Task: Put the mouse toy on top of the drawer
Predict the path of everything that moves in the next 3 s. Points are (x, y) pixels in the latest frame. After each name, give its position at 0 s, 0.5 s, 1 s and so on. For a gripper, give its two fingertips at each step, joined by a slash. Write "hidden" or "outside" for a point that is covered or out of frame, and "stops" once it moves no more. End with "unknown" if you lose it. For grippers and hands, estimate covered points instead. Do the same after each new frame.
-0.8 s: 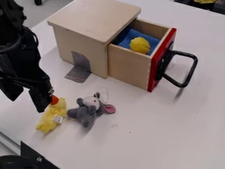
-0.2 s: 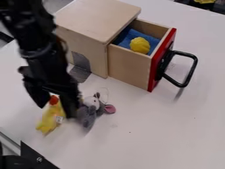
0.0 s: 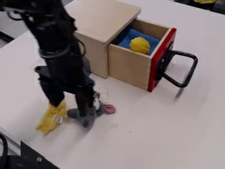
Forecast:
gray plush mouse: (90, 110) (90, 110) (88, 110) (90, 100) (98, 51) (103, 7) (101, 9)
black robot gripper: (56, 106)/(84, 116) (65, 104)/(92, 112) (71, 110)/(94, 118) (78, 105)/(96, 112) (85, 58)/(103, 63) (91, 13)/(109, 17) (89, 14)/(106, 18)

